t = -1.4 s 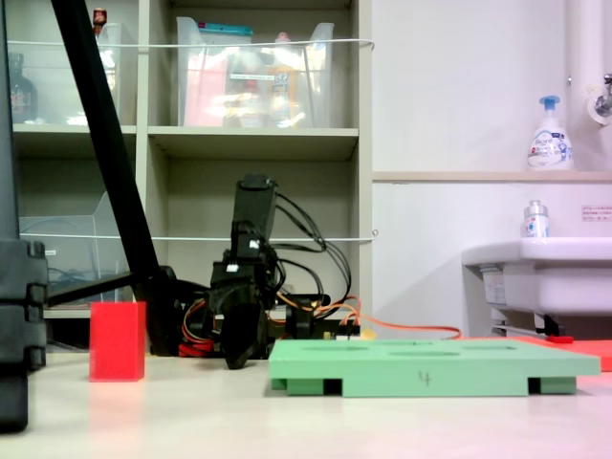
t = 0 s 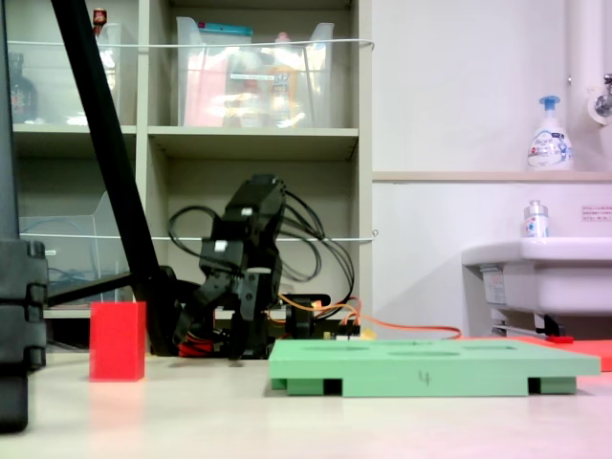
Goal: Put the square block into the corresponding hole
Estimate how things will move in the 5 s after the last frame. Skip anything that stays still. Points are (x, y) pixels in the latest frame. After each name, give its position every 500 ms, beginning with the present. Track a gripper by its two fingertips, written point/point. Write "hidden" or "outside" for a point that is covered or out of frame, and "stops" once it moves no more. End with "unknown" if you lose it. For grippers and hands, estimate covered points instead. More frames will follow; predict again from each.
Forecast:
red square block: (118, 341) (118, 341) (118, 341) (121, 341) (126, 341) (132, 341) (141, 337) (188, 288) (292, 294) (395, 300) (462, 304)
black robot gripper: (177, 342)/(234, 359) (143, 302)/(216, 330) (109, 262)/(197, 302) (93, 268)/(184, 304) (89, 305)/(174, 327) (84, 342)/(164, 349) (111, 339)/(170, 342) (160, 292)/(220, 296) (262, 299)/(322, 299) (365, 306)/(424, 301) (431, 310)/(489, 302)

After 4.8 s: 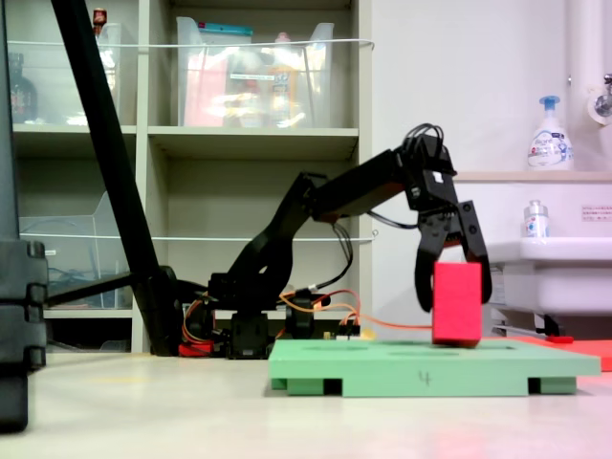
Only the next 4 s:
red square block: (457, 304) (469, 304) (482, 309) (490, 329) (490, 341) stops
black robot gripper: (427, 310)/(485, 302) (438, 311)/(496, 301) (450, 317)/(508, 306) (455, 338)/(519, 326) (439, 329)/(520, 324) (397, 212)/(474, 218) (310, 144)/(319, 145) (206, 220)/(213, 223) (231, 325)/(239, 326)

